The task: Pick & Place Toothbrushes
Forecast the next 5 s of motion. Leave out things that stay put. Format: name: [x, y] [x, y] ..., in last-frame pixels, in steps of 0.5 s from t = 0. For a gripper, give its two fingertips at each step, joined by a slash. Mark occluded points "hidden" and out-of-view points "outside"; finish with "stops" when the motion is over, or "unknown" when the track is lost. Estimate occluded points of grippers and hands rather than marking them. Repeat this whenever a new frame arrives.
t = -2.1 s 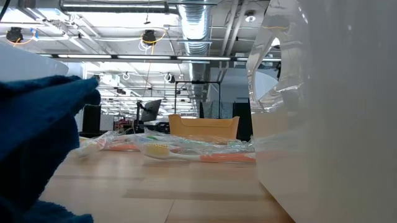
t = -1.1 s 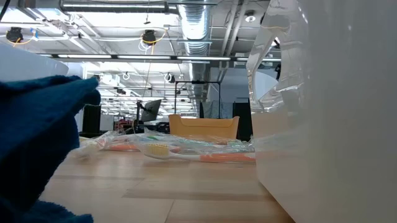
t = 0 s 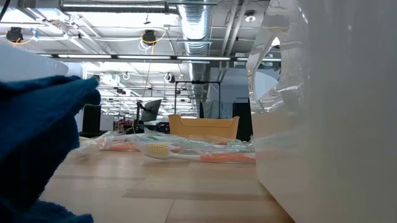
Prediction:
wrapped pale purple toothbrush: hidden hidden hidden hidden [274, 140] [274, 131] [276, 89] [266, 60] [255, 40] [249, 36] [247, 33]
robot's left gripper: outside outside outside outside outside outside outside outside outside outside [192, 3]/[192, 3]
robot's right gripper: [281, 128]/[290, 128] [280, 142]/[289, 140] [282, 150]/[291, 147] [285, 149]/[288, 148] [283, 144]/[283, 143] [285, 137]/[286, 137] [281, 92]/[282, 92] [272, 70]/[272, 70] [254, 43]/[255, 44] [244, 44]/[244, 44] [241, 35]/[242, 35]

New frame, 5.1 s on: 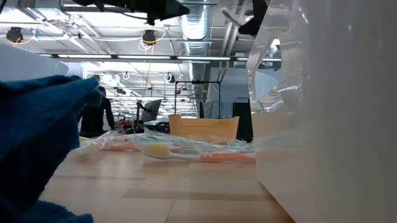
wrapped pale purple toothbrush: [244, 28] [220, 58] [203, 90] [208, 101] [208, 103] [209, 112] [208, 122] [207, 131] stops
robot's left gripper: [189, 10]/[189, 10] outside [187, 0]/[187, 0] outside outside outside outside outside outside outside outside
robot's right gripper: [238, 31]/[239, 32] [211, 58]/[211, 58] [199, 93]/[199, 94] [199, 107]/[200, 107] [200, 107]/[200, 107] [199, 118]/[199, 118] [202, 119]/[203, 119] [200, 118]/[203, 118] [199, 117]/[202, 117] [196, 107]/[199, 107] [196, 103]/[197, 104]

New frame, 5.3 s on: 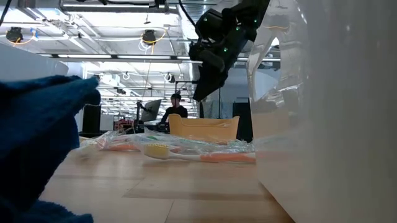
robot's left gripper: outside outside outside outside outside outside outside [170, 47]/[170, 47] [157, 71]/[157, 71] [120, 105]/[121, 105] [128, 104]/[128, 103]
robot's right gripper: [195, 99]/[197, 101] [193, 96]/[194, 99] [195, 89]/[195, 90] [215, 20]/[215, 20] outside outside outside outside outside [246, 27]/[246, 27] [230, 34]/[230, 34]

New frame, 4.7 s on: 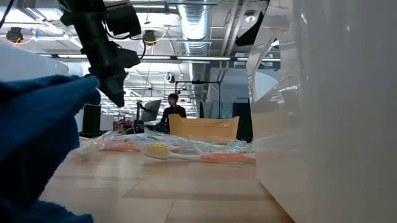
wrapped blue toothbrush: [73, 143] [73, 143] [73, 143] [73, 143] [73, 143] [73, 143] [73, 143] [73, 143] [73, 143] [74, 138] [77, 123]
robot's left gripper: [122, 106]/[123, 105] [144, 93]/[144, 93] [150, 87]/[151, 87] [121, 115]/[121, 115] [91, 121]/[91, 121] [79, 122]/[79, 122] [70, 134]/[70, 134] [76, 138]/[77, 139] [72, 142]/[72, 144] [74, 142]/[74, 142] [75, 125]/[75, 126]
robot's right gripper: [236, 43]/[236, 43] [231, 23]/[231, 23] [234, 23]/[234, 23] [239, 28]/[239, 28] [238, 31]/[238, 31] [238, 31]/[238, 31] [239, 32]/[239, 32] [239, 32]/[239, 32] [239, 32]/[239, 32] [239, 32]/[239, 32] [235, 35]/[235, 35]

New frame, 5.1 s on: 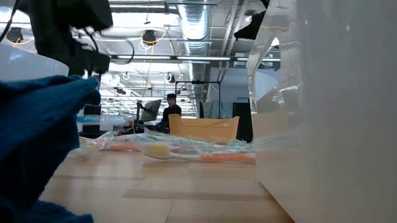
wrapped blue toothbrush: [78, 118] [68, 62] [14, 36] hidden hidden hidden hidden hidden hidden hidden hidden
white plastic bin: [16, 108] [16, 108] [16, 108] [14, 108] [12, 108] [11, 108] [11, 108] [12, 108] [14, 108] [21, 110] [24, 114]
robot's left gripper: [74, 120]/[74, 120] [54, 65]/[54, 64] outside outside outside outside outside outside outside outside outside
robot's right gripper: [234, 35]/[234, 35] [243, 27]/[243, 27] [261, 20]/[261, 20] [260, 26]/[260, 26] [259, 24]/[259, 24] [261, 22]/[261, 22] stops

